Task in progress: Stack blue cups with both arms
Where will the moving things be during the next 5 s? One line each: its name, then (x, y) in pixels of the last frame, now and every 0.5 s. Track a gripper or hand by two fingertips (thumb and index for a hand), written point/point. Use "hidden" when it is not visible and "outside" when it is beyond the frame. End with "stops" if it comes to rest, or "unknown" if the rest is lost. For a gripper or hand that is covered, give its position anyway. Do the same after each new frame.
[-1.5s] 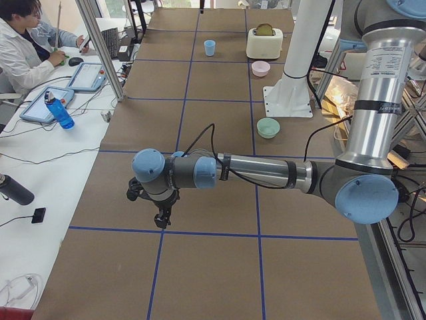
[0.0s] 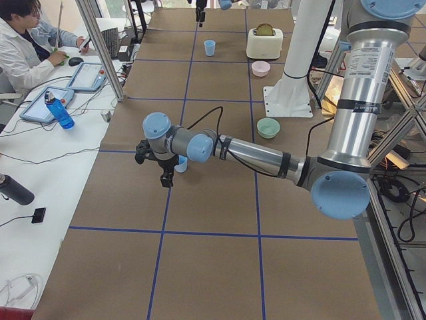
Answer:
light blue cup: (180, 162) (180, 162) (180, 162) (180, 162) (180, 161) (179, 148) (179, 135) (185, 117) (195, 102) (203, 94) (207, 92)
robot's left gripper: (171, 181)/(177, 162) (175, 170)/(179, 154) (172, 168)/(176, 153) (176, 168)/(180, 155) (178, 169)/(181, 159) (179, 166)/(179, 165) (176, 147)/(176, 146) (184, 119)/(184, 119) (197, 103)/(197, 103) (205, 95)/(205, 95) (208, 95)/(208, 95)
robot's right gripper: (200, 27)/(197, 22) (203, 30)/(199, 25) (206, 31)/(202, 26) (207, 33)/(203, 28) (208, 34)/(204, 29) (209, 35)/(204, 31) (209, 37)/(205, 32) (210, 38)/(206, 34) (211, 40)/(207, 36) (211, 42)/(207, 38) (210, 43)/(207, 40)

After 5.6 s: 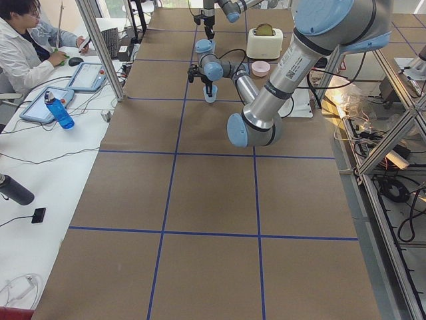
light blue cup: (210, 48) (210, 48) (209, 48) (205, 46) (202, 45) (205, 57) (209, 69) (211, 77) (212, 82) stops
hand on the left: (63, 54)/(68, 57) (63, 54)/(68, 57) (63, 54)/(68, 57) (63, 54)/(68, 57) (63, 54)/(68, 57) (63, 54)/(68, 57) (61, 56)/(66, 59) (58, 61)/(63, 64) (55, 64)/(60, 67) (54, 65)/(60, 68) (52, 66)/(59, 68)
robot's left gripper: (210, 97)/(210, 96) (211, 97)/(211, 96) (211, 98)/(212, 94) (210, 97)/(210, 91) (202, 97)/(203, 90) (188, 106)/(191, 97) (178, 122)/(184, 110) (177, 127)/(184, 115) stops
robot's right gripper: (210, 43)/(208, 42) (209, 43)/(209, 42) (206, 41)/(206, 41) (201, 37)/(200, 37) (198, 39)/(198, 38) (202, 51)/(202, 50) (208, 65)/(208, 64) (211, 72)/(211, 71) (210, 76)/(210, 76) stops

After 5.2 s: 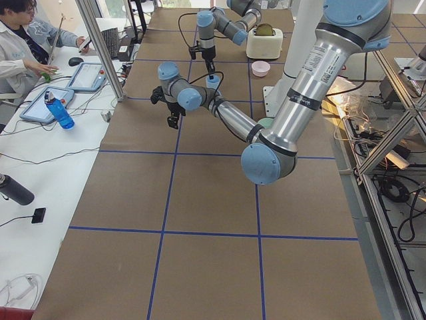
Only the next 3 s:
light blue cup: (212, 85) (212, 90) (211, 93) stops
hand on the left: (52, 66)/(59, 69) (32, 41)/(44, 38) (18, 24)/(35, 17) (18, 24)/(35, 17) (15, 19)/(31, 14) (13, 13)/(27, 9) (17, 9)/(29, 6)
robot's left gripper: (177, 128)/(184, 116) (176, 128)/(183, 116) (175, 128)/(182, 116) (167, 130)/(174, 116) (157, 154)/(166, 138) (153, 193)/(164, 175) (165, 217)/(175, 196)
robot's right gripper: (211, 79)/(210, 78) (210, 82)/(207, 76) (204, 69)/(201, 62) (185, 39)/(188, 35) (184, 21)/(186, 17) (198, 14)/(199, 8) (206, 11)/(208, 6)

